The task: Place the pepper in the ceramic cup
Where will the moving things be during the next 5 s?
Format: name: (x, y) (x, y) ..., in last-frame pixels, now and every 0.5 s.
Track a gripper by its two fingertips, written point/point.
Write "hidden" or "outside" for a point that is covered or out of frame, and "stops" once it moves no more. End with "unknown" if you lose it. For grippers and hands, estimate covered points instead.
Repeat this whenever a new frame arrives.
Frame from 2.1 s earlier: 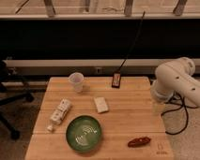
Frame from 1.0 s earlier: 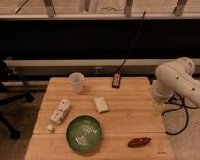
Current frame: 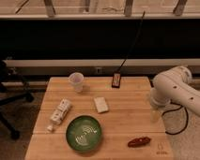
robot's right gripper: (153, 122)/(146, 99) (152, 127)/(145, 103) (150, 132)/(142, 108) (147, 136)/(139, 112) (144, 140)/(137, 115) (143, 142)/(136, 117) (142, 143)/(136, 119) (141, 144)/(135, 120) (140, 144)/(134, 120) stops

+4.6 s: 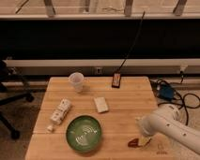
dark red pepper: (139, 142) (139, 142) (139, 141) (138, 140) (138, 140) (138, 140) (138, 140) (138, 139) (133, 133) (129, 126) (125, 120)
robot's right gripper: (139, 144)/(134, 121) (139, 144)/(133, 121) (139, 144)/(133, 121) (138, 144)/(133, 120) (138, 144)/(133, 120) (140, 146)/(134, 123) (143, 148)/(135, 124) (142, 147)/(136, 130) (140, 139)/(139, 136) (140, 133)/(139, 131) (140, 126)/(139, 124)

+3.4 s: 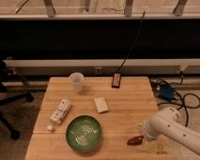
dark red pepper: (138, 140) (134, 134) (130, 128) (126, 121) (121, 115) (117, 109) (113, 103) (109, 97) (105, 91) (100, 84) (97, 79)
robot's right gripper: (143, 148)/(136, 128) (140, 141)/(138, 135) (140, 134)/(139, 133) (140, 128)/(140, 127) (138, 119)/(137, 117) (129, 111)/(129, 109) (122, 103)/(121, 102) (116, 96)/(116, 95) (109, 90)/(109, 88) (102, 83)/(102, 82) (99, 79)/(99, 78)

